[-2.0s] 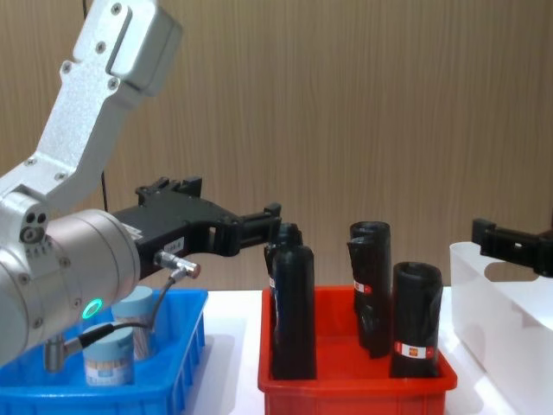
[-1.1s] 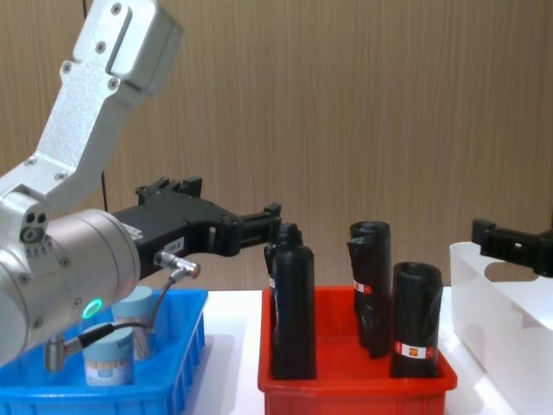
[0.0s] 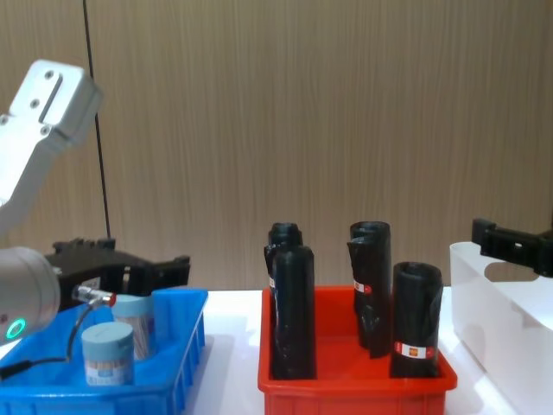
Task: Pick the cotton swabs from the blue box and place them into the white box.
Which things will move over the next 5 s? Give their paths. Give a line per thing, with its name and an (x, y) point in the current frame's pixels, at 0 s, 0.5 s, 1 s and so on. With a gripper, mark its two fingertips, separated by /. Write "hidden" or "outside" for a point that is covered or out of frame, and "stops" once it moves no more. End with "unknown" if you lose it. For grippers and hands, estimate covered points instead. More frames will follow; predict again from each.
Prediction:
cotton swab jar with blue lid: (109, 362) (109, 362) (109, 362) (109, 362) (109, 362) (111, 358) (116, 347) (136, 299) (172, 255) (208, 237) (244, 246)
left gripper: (109, 246)/(184, 264) (83, 292)/(158, 307) (67, 313)/(141, 324) (62, 321)/(134, 330) (70, 330)/(140, 339) (79, 335)/(142, 343) (90, 326)/(142, 335) (111, 277)/(162, 287) (148, 232)/(196, 243) (185, 211)/(229, 222) (220, 216)/(257, 229)

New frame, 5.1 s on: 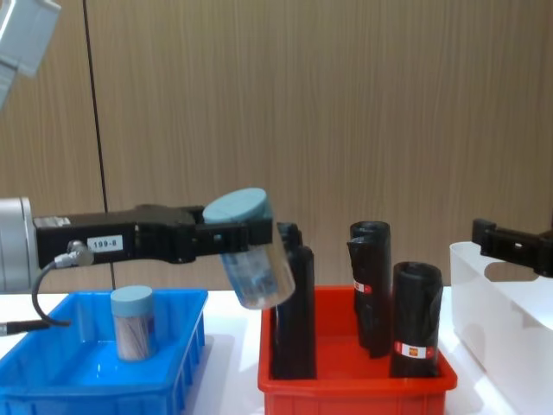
cotton swab jar with blue lid: (251, 248) (264, 265) stops
left gripper: (226, 217)/(263, 231) (241, 230)/(274, 247) (243, 229)/(275, 246) stops
right gripper: (479, 231)/(551, 216) (479, 231)/(551, 216) (464, 234)/(536, 216) (450, 237)/(519, 215) (414, 250)/(477, 222) (363, 272)/(418, 236) (321, 289)/(372, 247) (282, 303)/(335, 253) (244, 316)/(298, 259) (233, 314)/(291, 260) (241, 302)/(282, 265)

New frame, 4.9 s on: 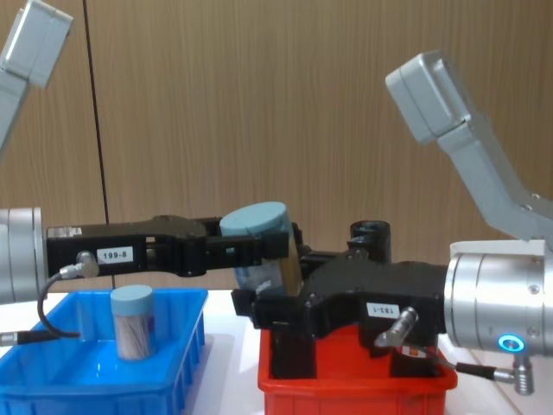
cotton swab jar with blue lid: (264, 264) (264, 262) (265, 253) (327, 236) (409, 223) (481, 219) (551, 214) (551, 251) hidden hidden hidden
left gripper: (245, 227)/(277, 245) (243, 227)/(279, 245) (242, 227)/(282, 248) (242, 227)/(282, 248) (242, 227)/(282, 248) (242, 227)/(282, 248) (242, 227)/(282, 248) (242, 227)/(282, 248) (242, 228)/(285, 251) (240, 228)/(289, 253) (232, 221)/(288, 249)
right gripper: (241, 303)/(282, 265) (240, 299)/(282, 264) (243, 290)/(285, 257) (304, 273)/(349, 244) (388, 256)/(428, 233) (464, 244)/(490, 226) (541, 233)/(551, 220) (542, 252)/(551, 237) (534, 256)/(551, 239) (519, 253)/(551, 236) (504, 245)/(551, 229)

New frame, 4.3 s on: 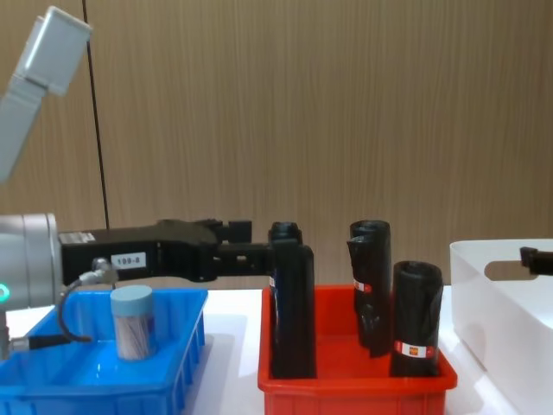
left gripper: (243, 231)/(289, 254) (235, 224)/(289, 250) (227, 217)/(288, 246) (219, 210)/(287, 242) (203, 191)/(280, 219) (197, 185)/(277, 212) stops
right gripper: (525, 257)/(551, 239) (510, 248)/(551, 232) (494, 240)/(551, 224) (479, 231)/(551, 216) (479, 231)/(551, 216) (479, 231)/(551, 216) (469, 245)/(545, 231) (435, 274)/(507, 254) (404, 288)/(470, 266) (388, 287)/(446, 268) (384, 279)/(435, 266)

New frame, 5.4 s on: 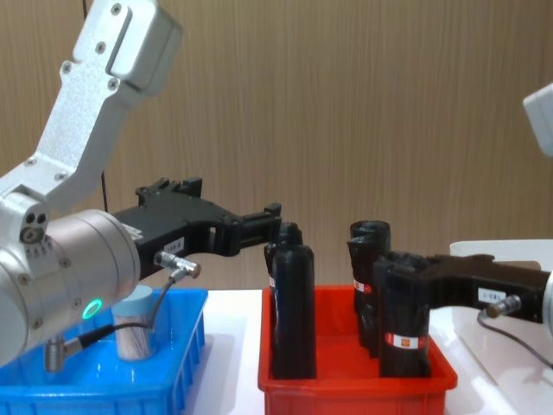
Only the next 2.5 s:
black garbage bag roll: (404, 324) (442, 252) (480, 179) (524, 161) (549, 207) (551, 266)
right gripper: (380, 273)/(426, 265) (421, 195)/(465, 187) (461, 116)/(504, 110) (507, 100)/(545, 94) (533, 150)/(551, 144) (532, 189)/(551, 180)

